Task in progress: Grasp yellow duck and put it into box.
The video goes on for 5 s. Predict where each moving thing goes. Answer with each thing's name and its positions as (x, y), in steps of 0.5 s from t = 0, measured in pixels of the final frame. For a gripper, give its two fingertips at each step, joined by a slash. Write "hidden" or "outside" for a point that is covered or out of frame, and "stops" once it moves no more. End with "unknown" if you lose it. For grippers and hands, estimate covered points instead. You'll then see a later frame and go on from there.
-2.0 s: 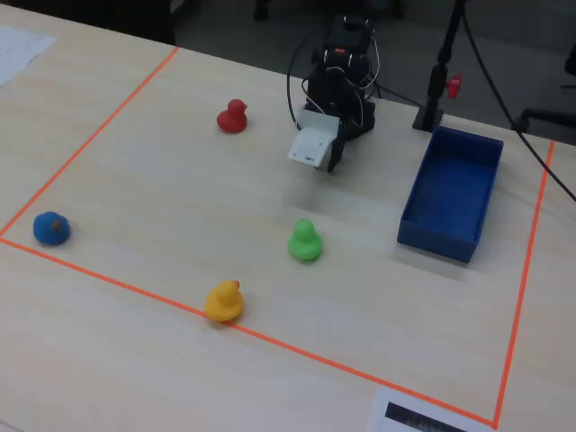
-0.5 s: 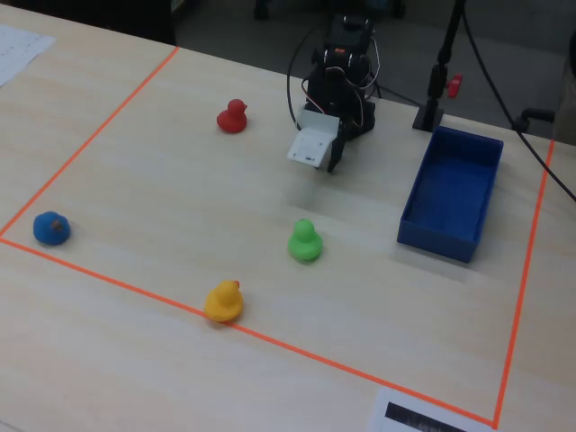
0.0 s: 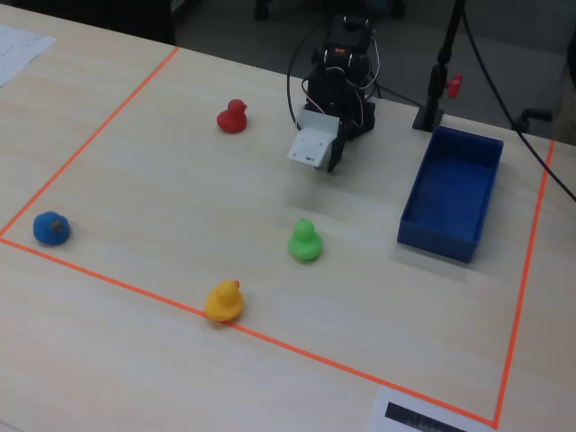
yellow rubber duck: (224, 301) (224, 301) (224, 301) (224, 301) (224, 301) (224, 301) (224, 301) (224, 301) (224, 301) (224, 301) (223, 289)
gripper: (319, 171)/(325, 172) (319, 170)/(319, 170) (308, 191)/(308, 191) (291, 191)/(291, 191) (266, 224)/(267, 224) (238, 253)/(266, 255) (218, 267)/(249, 275) (224, 273)/(262, 285) (243, 288)/(284, 300) (193, 283)/(232, 300) (197, 295)/(229, 310)

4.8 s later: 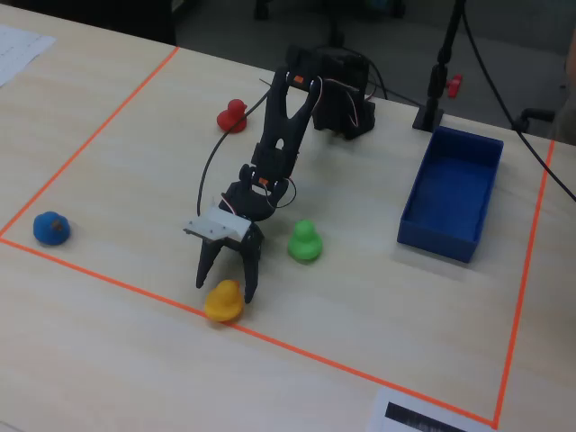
yellow rubber duck: (224, 301) (222, 271) (221, 241) (292, 214) (382, 187) (472, 160) (456, 172) (443, 182) stops
gripper: (198, 290)/(235, 307) (195, 294)/(200, 297) (199, 256)/(203, 257) (264, 181)/(267, 182) (408, 139)/(412, 139) (466, 167)/(471, 167) (445, 194)/(454, 197) (434, 187)/(456, 190) (347, 165)/(347, 165) (320, 176)/(320, 176) (320, 173)/(320, 173)

